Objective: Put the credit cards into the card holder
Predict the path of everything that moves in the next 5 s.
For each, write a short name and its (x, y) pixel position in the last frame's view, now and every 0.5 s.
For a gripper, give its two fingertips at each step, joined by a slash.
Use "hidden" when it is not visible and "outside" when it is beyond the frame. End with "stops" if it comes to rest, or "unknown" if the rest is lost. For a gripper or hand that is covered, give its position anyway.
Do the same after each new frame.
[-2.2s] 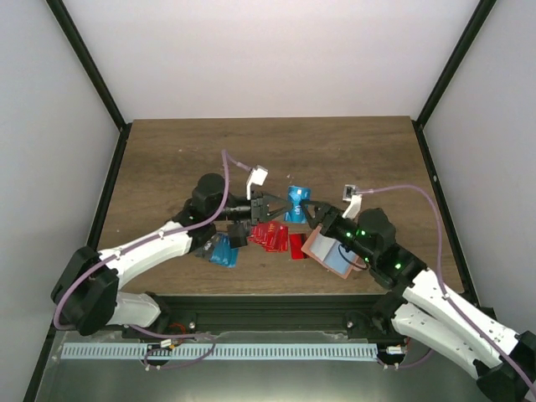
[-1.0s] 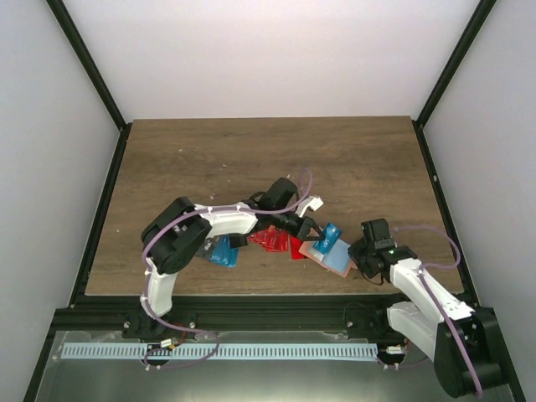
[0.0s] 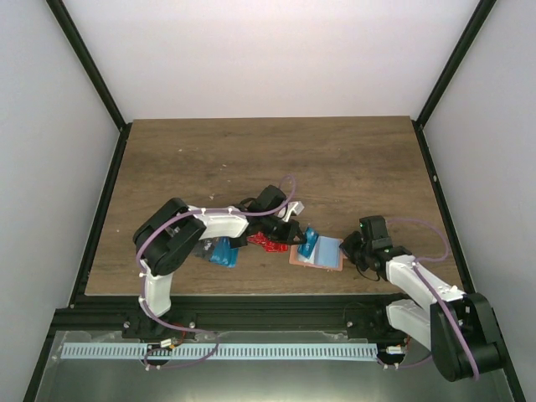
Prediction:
blue credit card: (308, 243) (309, 244) (310, 246) (309, 246) (311, 247) (314, 247) (315, 248) (317, 247) (319, 247) (322, 248) (323, 249)
robot's left gripper: (305, 242)/(306, 242) (309, 245)/(310, 245) (308, 244)/(308, 244) (306, 246)/(307, 246) (310, 247)/(311, 247) (312, 245)/(313, 245) (312, 247)/(312, 247) (315, 246)/(315, 246) (316, 245)/(317, 245) (320, 246)/(320, 246) (323, 248)/(324, 248)

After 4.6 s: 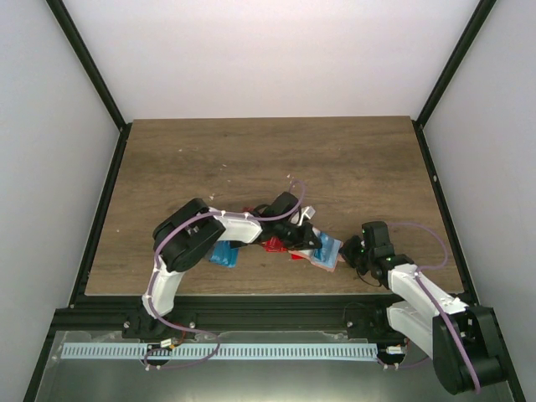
blue credit card: (322, 248) (323, 249) (323, 250) (324, 250) (324, 251) (324, 251) (323, 251) (323, 251) (322, 251) (313, 248) (304, 245)
robot's left gripper: (321, 246)/(321, 246) (324, 249)/(325, 249) (322, 251)/(326, 250) (313, 252)/(325, 253) (316, 248)/(319, 249) (314, 252)/(314, 252) (314, 251)/(314, 251) (314, 251)/(314, 251) (313, 246)/(314, 246) (280, 226)/(280, 227) (238, 222)/(239, 222)
robot's right gripper: (341, 251)/(341, 251) (341, 251)/(341, 251) (340, 250)/(340, 250) (340, 250)/(340, 250) (338, 245)/(345, 253) (332, 243)/(342, 252) (326, 242)/(336, 251) (324, 243)/(333, 251) (322, 243)/(330, 250) (307, 238)/(315, 245) (286, 228)/(295, 232)

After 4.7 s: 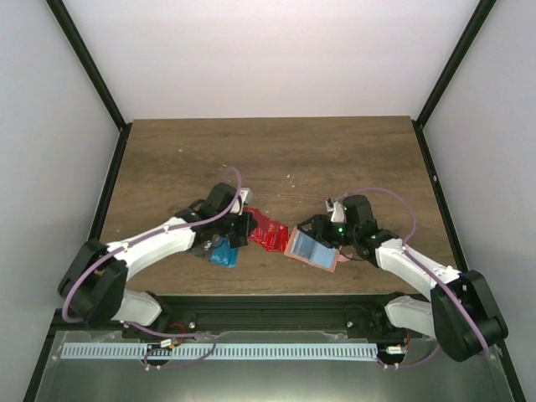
black credit card: (237, 235) (237, 235) (237, 235) (237, 235) (237, 235) (237, 235) (237, 230) (238, 220) (249, 206) (262, 194) (266, 194)
robot's left gripper: (256, 225)/(257, 226) (231, 220)/(233, 220) (226, 223)/(227, 223) (229, 224)/(229, 224) (229, 225)/(230, 225) (229, 226)/(230, 226) (228, 214)/(229, 213) (210, 201)/(231, 199) (211, 201)/(235, 201) (232, 198)/(245, 202) (243, 204)/(247, 207)
robot's right gripper: (298, 228)/(307, 234) (270, 234)/(280, 238) (248, 241)/(258, 246) (244, 241)/(254, 247) (240, 239)/(248, 244) (242, 243)/(242, 243) (240, 238)/(240, 238) (242, 227)/(242, 227) (253, 217)/(253, 217) (269, 199)/(269, 199) (276, 211)/(276, 211)

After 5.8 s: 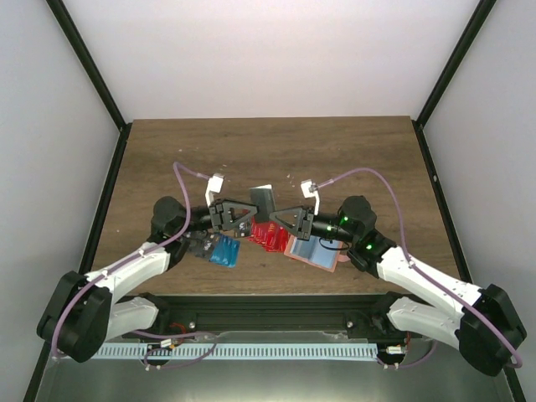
black credit card: (263, 204) (266, 205) (286, 221) (306, 234) (312, 238) (314, 241) (313, 242) (312, 244) (310, 245) (312, 247) (313, 249)
robot's left gripper: (258, 208)/(257, 210) (261, 209)/(261, 209) (282, 227)/(282, 227) (305, 235)/(305, 235) (311, 240)/(311, 240) (311, 242)/(311, 242) (310, 242)/(310, 242) (308, 244)/(308, 244) (306, 246)/(307, 246) (308, 250)/(309, 249) (310, 249)/(310, 249)
robot's right gripper: (271, 215)/(271, 215) (271, 205)/(281, 205) (318, 234)/(333, 243) (338, 249)/(346, 255) (338, 246)/(349, 254) (338, 252)/(342, 255) (337, 255)/(337, 255) stops

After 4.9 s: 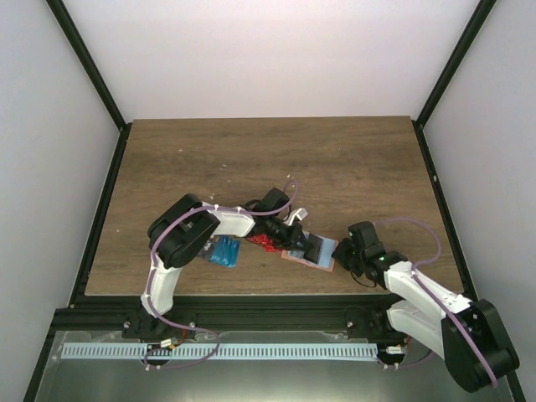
robot's right gripper: (336, 255)/(336, 255) (335, 255)/(335, 255) (335, 254)/(335, 254) (335, 254)/(335, 254) (334, 254)/(334, 254) (336, 255)/(336, 255) (335, 252)/(342, 258) (325, 241)/(334, 248) (323, 242)/(333, 250) (323, 246)/(333, 254) (320, 246)/(330, 253)

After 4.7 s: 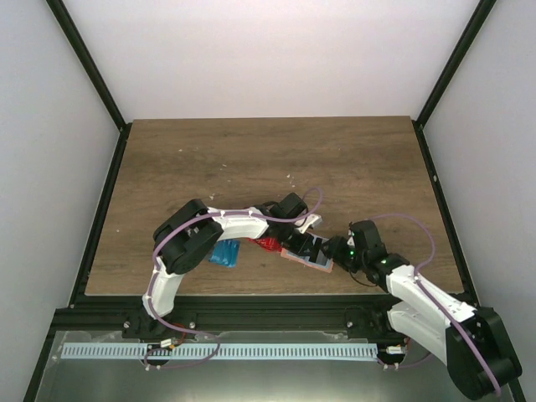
black credit card: (320, 251) (320, 251) (320, 251) (320, 251) (322, 251) (326, 251) (325, 250) (313, 246) (309, 245) stops
robot's left gripper: (314, 254)/(314, 254) (314, 254)/(314, 254) (314, 254)/(314, 254) (314, 254)/(314, 254) (314, 253)/(315, 254) (299, 237)/(301, 237) (268, 231)/(270, 231) (248, 223)/(257, 225) (228, 226)/(243, 225) (229, 221)/(250, 221) (233, 224)/(254, 225)
robot's right gripper: (321, 247)/(331, 254) (320, 246)/(330, 253) (318, 248)/(327, 255) (319, 253)/(324, 257) (323, 254)/(323, 254) (329, 255)/(329, 255) (323, 251)/(332, 257) (272, 203)/(284, 208) (258, 219)/(270, 222) (266, 221)/(278, 224) (278, 226)/(291, 229)

